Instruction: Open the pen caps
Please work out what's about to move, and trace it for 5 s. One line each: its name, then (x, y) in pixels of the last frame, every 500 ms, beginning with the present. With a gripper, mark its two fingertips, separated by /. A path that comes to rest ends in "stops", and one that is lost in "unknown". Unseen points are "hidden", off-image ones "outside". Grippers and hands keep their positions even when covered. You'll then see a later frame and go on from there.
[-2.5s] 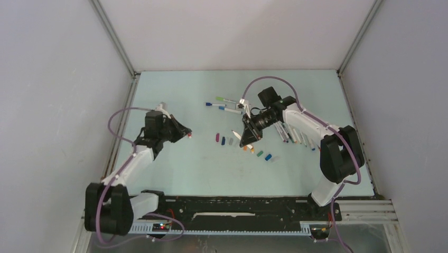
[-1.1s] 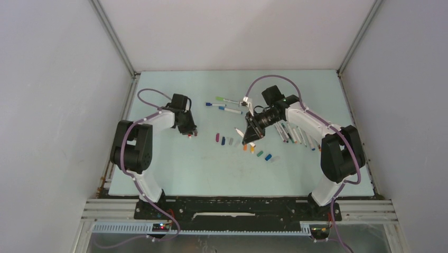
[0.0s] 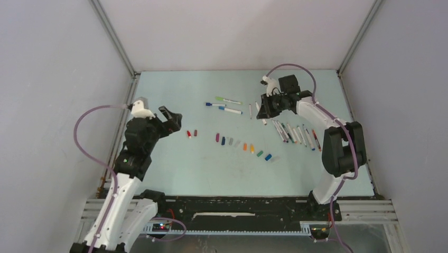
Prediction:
white marker with light blue tip: (232, 110) (232, 110) (232, 110) (232, 110) (232, 110) (232, 110) (232, 110) (232, 111) (232, 112) (238, 121) (241, 124)
light blue pen cap: (221, 108) (221, 108) (221, 108) (221, 108) (221, 108) (221, 108) (221, 108) (221, 107) (222, 107) (228, 116) (230, 120)
robot's left gripper: (163, 121)/(180, 115) (159, 130)/(177, 125) (155, 130)/(173, 124) stops
robot's right gripper: (258, 117)/(259, 117) (258, 106)/(259, 106) (256, 110)/(258, 110) (256, 111)/(259, 111) (255, 110)/(258, 110) (239, 101)/(242, 99) (235, 111)/(239, 108) (233, 112)/(236, 109) (234, 113)/(235, 112) (242, 124)/(243, 123) (240, 127)/(242, 124)

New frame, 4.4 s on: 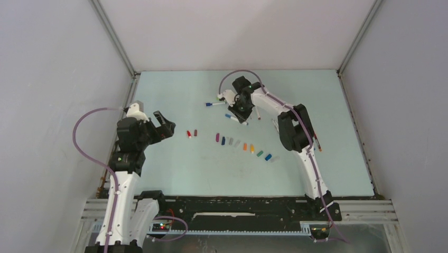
white marker with light blue tip: (238, 120) (241, 124) (240, 125) (239, 128) (237, 131) (236, 134) (235, 135) (237, 135) (237, 136) stops
light blue pen cap: (228, 116) (230, 119) (230, 121) (228, 121) (227, 122) (226, 123) (226, 124) stops
robot's left gripper: (156, 130)/(173, 124) (156, 130)/(173, 124) (158, 129)/(175, 123) (179, 125)/(191, 122) (209, 123)/(217, 120) (219, 122)/(225, 117) (226, 119)/(228, 117) (229, 118)/(230, 118) stops
robot's right gripper: (241, 122)/(241, 121) (241, 127)/(242, 125) (240, 125)/(240, 125) (243, 120)/(243, 120) (239, 131)/(239, 131) (234, 133)/(234, 133) (234, 133)/(234, 133) (234, 133)/(234, 133) (231, 136)/(231, 135) stops

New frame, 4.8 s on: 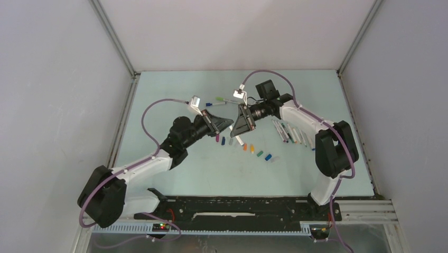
white marker with light blue tip: (237, 136) (228, 139) (232, 146) (240, 138) (243, 137) (244, 136) (246, 135) (251, 130) (265, 117) (265, 114) (265, 110)
light blue pen cap: (229, 125) hidden hidden hidden hidden hidden hidden (202, 132) stops
robot's left gripper: (232, 121)/(232, 121) (188, 93)/(188, 93) (179, 98)/(180, 98) (195, 126)/(195, 126) (202, 128)/(202, 128) (202, 131)/(204, 131) (201, 133)/(204, 133) (197, 119)/(204, 118) (169, 120)/(185, 115) (159, 127)/(177, 124) (157, 127)/(175, 123)
robot's right gripper: (230, 135)/(230, 135) (222, 145)/(222, 145) (228, 147)/(228, 147) (236, 140)/(236, 140) (238, 138)/(238, 138) (240, 137)/(240, 136) (241, 136)/(241, 136) (247, 131)/(247, 131) (263, 113)/(264, 112) (266, 101)/(266, 101) (264, 107)/(264, 107)

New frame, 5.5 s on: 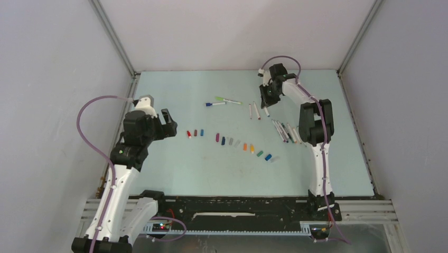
white pen with green tip: (231, 101) (231, 101) (231, 101) (231, 101) (231, 101) (231, 101) (232, 102) (232, 108) (234, 115) (237, 119) (237, 120)
light green pen cap: (219, 99) (219, 99) (219, 99) (219, 99) (219, 99) (219, 99) (220, 98) (221, 103) (223, 110) (225, 114) (225, 114)
robot's right gripper: (263, 107)/(264, 107) (262, 108)/(264, 107) (259, 101)/(262, 99) (243, 100)/(248, 95) (237, 105)/(242, 99) (234, 104)/(238, 98) (236, 104)/(237, 103) (235, 110)/(236, 109) (241, 120)/(242, 119) stops

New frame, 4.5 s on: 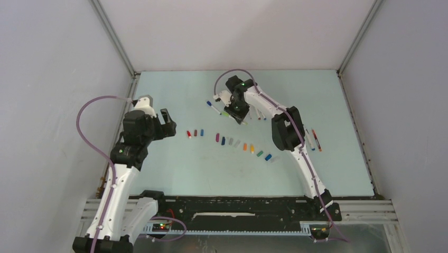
white pen with green tip: (237, 120) (237, 120) (241, 120) (246, 126) (245, 128) (245, 129) (244, 130) (245, 132) (243, 130) (249, 127) (252, 127)
light green pen cap: (225, 114) (225, 114) (230, 112) (236, 114) (236, 115) (237, 117) (237, 117) (237, 118) (229, 111) (203, 104) (204, 121)
robot's left gripper: (156, 127)/(174, 124) (157, 127)/(176, 124) (177, 127)/(192, 124) (207, 119)/(215, 117) (224, 113)/(232, 110) (234, 113)/(239, 110) (238, 112)/(240, 112) (242, 115)/(242, 115) (219, 94)/(219, 94) (191, 82)/(191, 82) (205, 120)/(205, 120)
robot's right gripper: (240, 123)/(241, 121) (239, 121)/(239, 121) (243, 121)/(243, 121) (248, 129)/(248, 129) (246, 131)/(246, 131) (246, 131)/(246, 131) (245, 132)/(245, 132) (243, 135)/(243, 133) (238, 136)/(238, 136) (242, 134)/(242, 134) (250, 130)/(250, 130)

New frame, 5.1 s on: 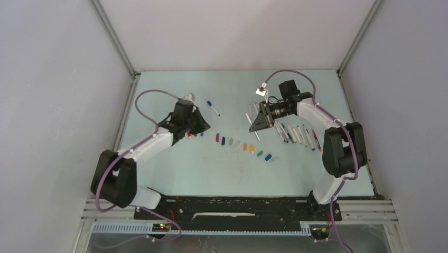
white pen with green tip: (253, 127) (254, 127) (254, 126) (255, 126) (259, 124) (263, 118) (268, 108) (270, 104) (266, 107) (266, 110) (266, 113)
robot's left gripper: (208, 126)/(208, 126) (209, 128)/(210, 128) (209, 128)/(211, 128) (208, 132)/(211, 131) (208, 125)/(213, 125) (194, 118)/(208, 116) (174, 122)/(192, 119) (166, 127)/(185, 126) stops
robot's right gripper: (250, 130)/(250, 130) (251, 129)/(251, 129) (252, 129)/(252, 129) (252, 128)/(252, 128) (254, 127)/(254, 127) (263, 121)/(264, 121) (268, 107)/(268, 107) (269, 107)/(269, 107) (265, 108)/(266, 108) (264, 109)/(267, 109) (258, 109)/(260, 108)

